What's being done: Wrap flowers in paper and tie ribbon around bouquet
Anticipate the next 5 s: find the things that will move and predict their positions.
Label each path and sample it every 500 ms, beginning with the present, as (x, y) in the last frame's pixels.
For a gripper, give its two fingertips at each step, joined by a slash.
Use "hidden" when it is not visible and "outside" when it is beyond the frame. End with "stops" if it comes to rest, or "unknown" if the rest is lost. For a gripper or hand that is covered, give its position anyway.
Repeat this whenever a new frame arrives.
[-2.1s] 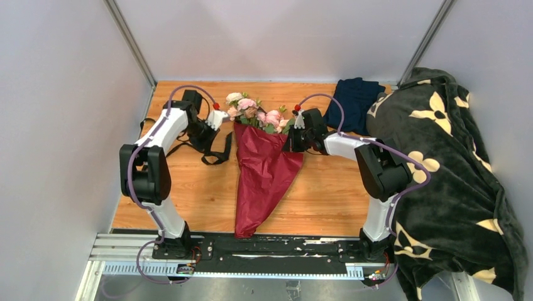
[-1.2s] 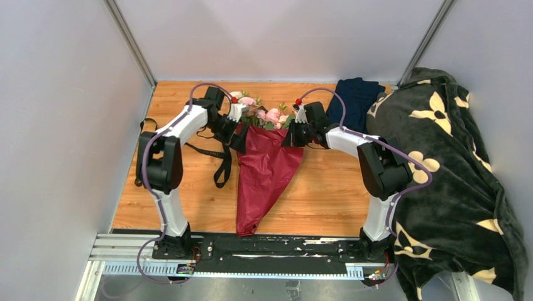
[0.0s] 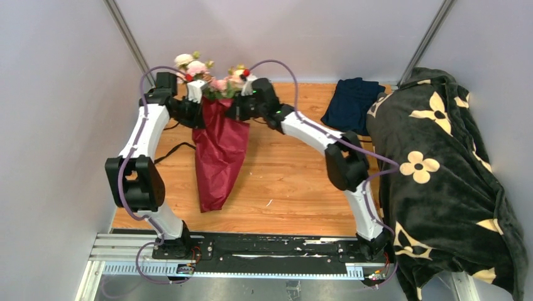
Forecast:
flower bouquet in red paper: (218, 128) (190, 150) (185, 158) (185, 157) (185, 155) (187, 152) (238, 151) (271, 158) (274, 160) (271, 156) (270, 147)
black ribbon: (183, 146) (201, 156) (208, 158) (212, 155) (217, 153) (226, 152) (262, 147) (281, 151) (284, 155) (285, 156) (291, 158)
robot's left gripper: (205, 126)/(205, 126) (165, 149)/(181, 153) (183, 137)/(201, 151) (186, 163)/(201, 174) (186, 163)/(201, 174) (189, 159)/(204, 169) (241, 154)/(248, 168) (280, 170)/(288, 185) (281, 171)/(291, 185) (279, 154)/(291, 170) (228, 134)/(244, 141)
robot's right gripper: (225, 115)/(225, 115) (196, 144)/(196, 144) (203, 145)/(203, 145) (219, 140)/(225, 140) (223, 154)/(236, 151) (236, 162)/(236, 162) (287, 163)/(287, 163) (323, 163)/(325, 164) (302, 168)/(302, 168) (294, 163)/(294, 163) (294, 154)/(294, 154)

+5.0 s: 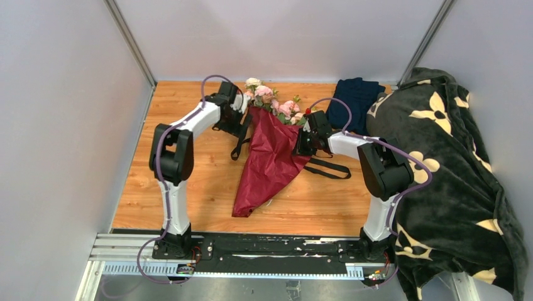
black ribbon: (291, 158) (291, 158) (291, 158) (293, 158) (294, 160) (292, 162) (292, 162) (292, 161) (293, 155) (286, 153) (271, 159)
robot's left gripper: (228, 131)/(243, 138) (231, 128)/(247, 134) (242, 122)/(251, 126) (234, 131)/(234, 131) (289, 148)/(289, 148) (279, 161)/(279, 161) (280, 161)/(280, 161) (280, 161)/(280, 161) (280, 161)/(280, 161) (281, 156)/(281, 156) (273, 144)/(273, 144)
robot's right gripper: (293, 154)/(293, 154) (294, 154)/(294, 154) (294, 154)/(294, 154) (294, 154)/(294, 154) (293, 154)/(293, 154) (317, 146)/(324, 147) (339, 172)/(358, 178) (345, 173)/(353, 176) (372, 129)/(372, 129) (309, 155)/(309, 155) (260, 172)/(260, 172)

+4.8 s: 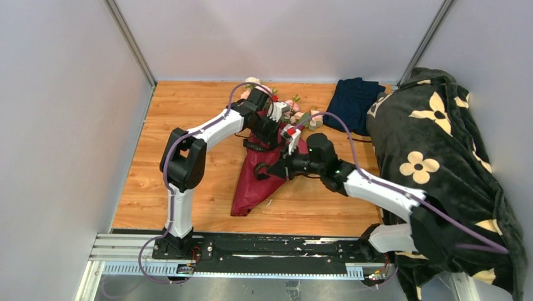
robot's left gripper: (278, 146)/(278, 146) (259, 128)/(259, 128) (272, 168)/(272, 168) (257, 129)/(263, 144) (258, 144)/(262, 150) (260, 151)/(260, 151) (259, 151)/(259, 151) (260, 150)/(260, 150) (260, 150)/(260, 150) (260, 150)/(260, 150) (255, 154)/(255, 154)
robot's right gripper: (267, 170)/(267, 170) (263, 165)/(263, 165) (259, 143)/(259, 143) (262, 144)/(262, 144) (264, 145)/(264, 145) (294, 145)/(297, 145) (293, 151)/(298, 150) (298, 174)/(301, 163) (294, 164)/(295, 154) (291, 166)/(291, 160) (291, 164)/(291, 164)

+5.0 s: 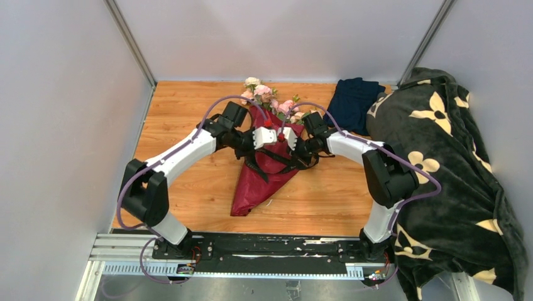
black ribbon: (275, 161) (277, 163) (270, 171) (267, 172) (267, 170) (267, 169) (267, 167) (267, 165) (268, 165) (264, 165) (262, 165)
robot's left gripper: (255, 154)/(255, 154) (243, 168)/(241, 174) (265, 148)/(257, 166) (277, 165)/(269, 186) (273, 172)/(273, 172) (278, 154)/(278, 154) (276, 158)/(276, 158) (277, 157)/(277, 157) (277, 155)/(277, 155) (274, 156)/(274, 156) (274, 159)/(274, 159)
robot's right gripper: (291, 164)/(291, 164) (289, 151)/(289, 150) (290, 157)/(293, 156) (296, 159)/(299, 159) (297, 164)/(300, 163) (299, 157)/(301, 157) (300, 149)/(302, 149) (277, 161)/(278, 161) (299, 155)/(302, 155) (284, 167)/(287, 162) (282, 161)/(282, 160)

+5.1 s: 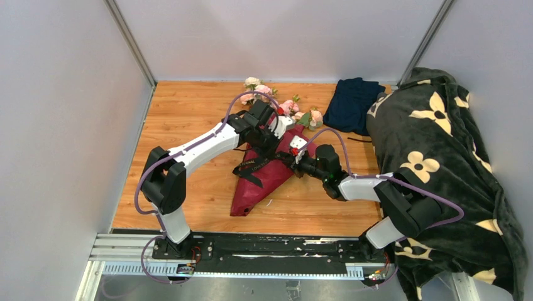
robot's left gripper: (274, 158)/(274, 158) (271, 144)/(272, 160) (271, 144)/(269, 161) (264, 156)/(263, 172) (258, 145)/(262, 161) (260, 152)/(262, 166) (260, 162)/(260, 162) (262, 163)/(262, 163) (262, 164)/(262, 164) (258, 165)/(258, 165) (264, 163)/(264, 163)
robot's right gripper: (282, 161)/(282, 161) (279, 163)/(279, 163) (282, 166)/(282, 166) (280, 156)/(280, 156) (278, 148)/(278, 148) (276, 144)/(276, 144) (278, 148)/(280, 145) (269, 169)/(271, 164) (266, 164)/(269, 155) (263, 163)/(266, 155) (269, 172)/(272, 163)

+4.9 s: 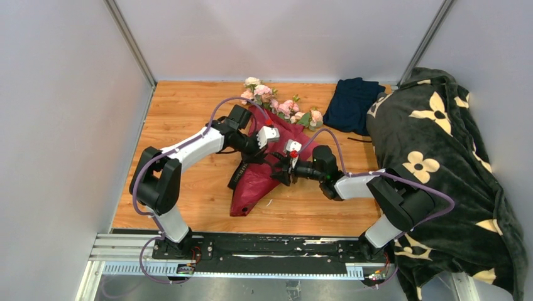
flower bouquet in red paper: (270, 147) (270, 147) (270, 147) (270, 147) (270, 147) (270, 148) (267, 156) stops
robot's left gripper: (263, 163)/(263, 163) (265, 162)/(265, 162) (255, 150)/(256, 154) (235, 170)/(237, 178) (242, 170)/(242, 172) (221, 147)/(221, 147) (159, 172)/(159, 172) (140, 180)/(140, 180) (135, 179)/(135, 179) (181, 160)/(181, 160) (219, 168)/(219, 168)
robot's right gripper: (269, 175)/(272, 166) (269, 167)/(270, 166) (283, 167)/(283, 167) (285, 170)/(285, 170) (285, 171)/(285, 171) (301, 167)/(301, 167) (367, 168)/(367, 168) (386, 160)/(386, 160) (392, 153)/(392, 153) (338, 141)/(338, 141) (280, 163)/(291, 155)

